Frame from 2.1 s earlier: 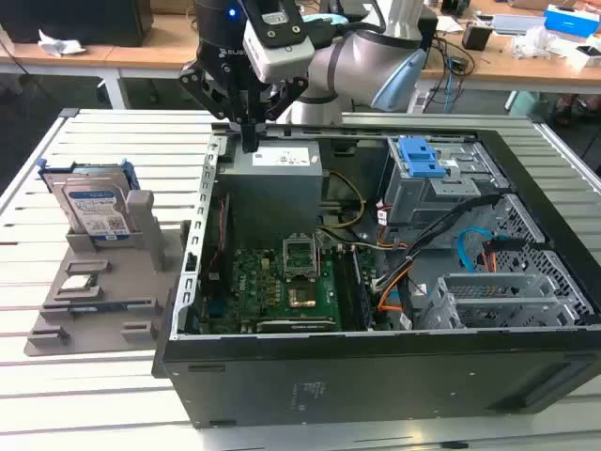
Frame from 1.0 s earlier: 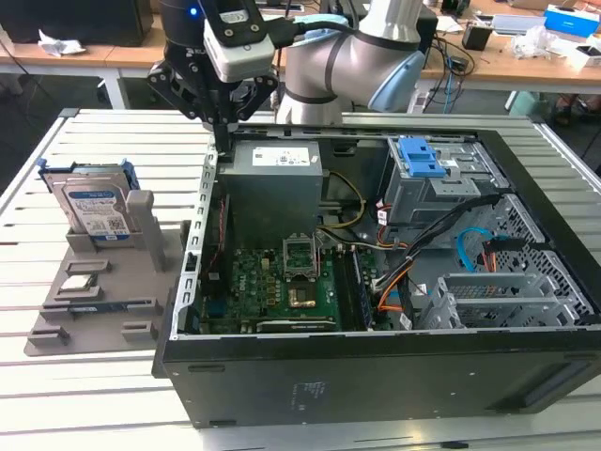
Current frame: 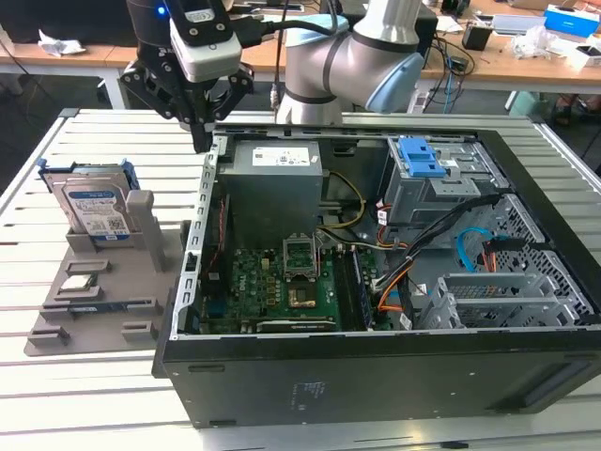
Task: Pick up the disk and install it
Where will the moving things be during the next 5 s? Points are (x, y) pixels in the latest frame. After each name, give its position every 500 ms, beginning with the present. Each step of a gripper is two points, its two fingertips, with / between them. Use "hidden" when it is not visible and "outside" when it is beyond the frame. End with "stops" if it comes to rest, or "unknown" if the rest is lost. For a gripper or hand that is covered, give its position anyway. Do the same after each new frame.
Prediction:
black robot gripper: (199, 151)/(207, 151) (194, 151)/(201, 151) (190, 151)/(197, 151) (185, 151)/(192, 151) (179, 151)/(186, 151) (175, 151)/(183, 151) (173, 151)/(180, 151) (165, 151)/(173, 151) (157, 151)/(165, 151) (150, 151)/(157, 151) (142, 151)/(150, 151)

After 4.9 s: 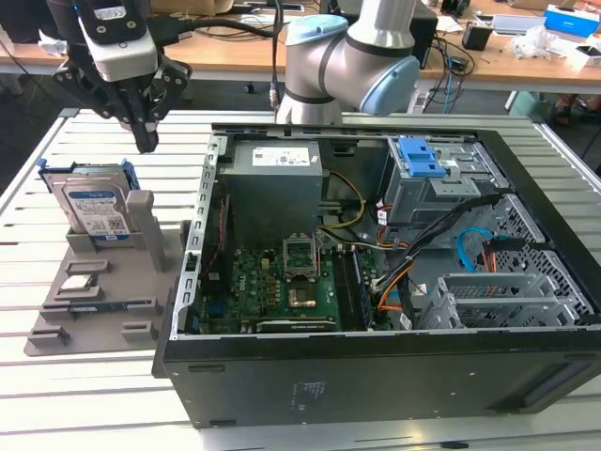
black robot gripper: (144, 151)/(151, 151) (136, 151)/(143, 151) (128, 151)/(136, 151) (120, 151)/(128, 151) (114, 151)/(122, 151) (110, 151)/(118, 151) (107, 151)/(114, 151) (102, 151)/(110, 151) (98, 151)/(105, 151) (94, 151)/(101, 151) (89, 151)/(97, 151)

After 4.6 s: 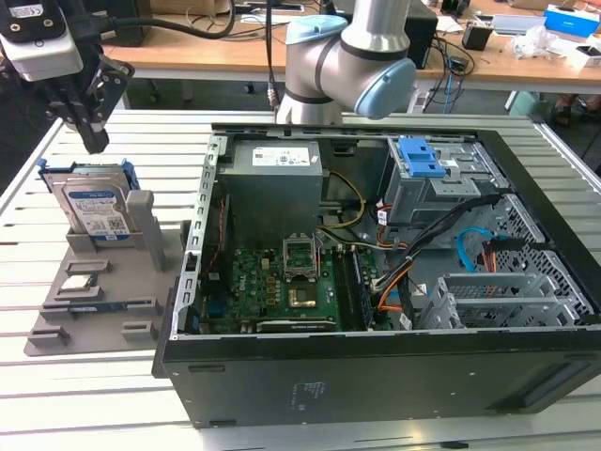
black robot gripper: (93, 151)/(100, 151) (88, 151)/(96, 151) (83, 151)/(90, 151) (75, 152)/(83, 151) (68, 152)/(75, 151) (61, 152)/(68, 151) (51, 152)/(58, 151) (40, 152)/(48, 151) (31, 152)/(39, 151) (25, 152)/(33, 151) (24, 152)/(32, 151)

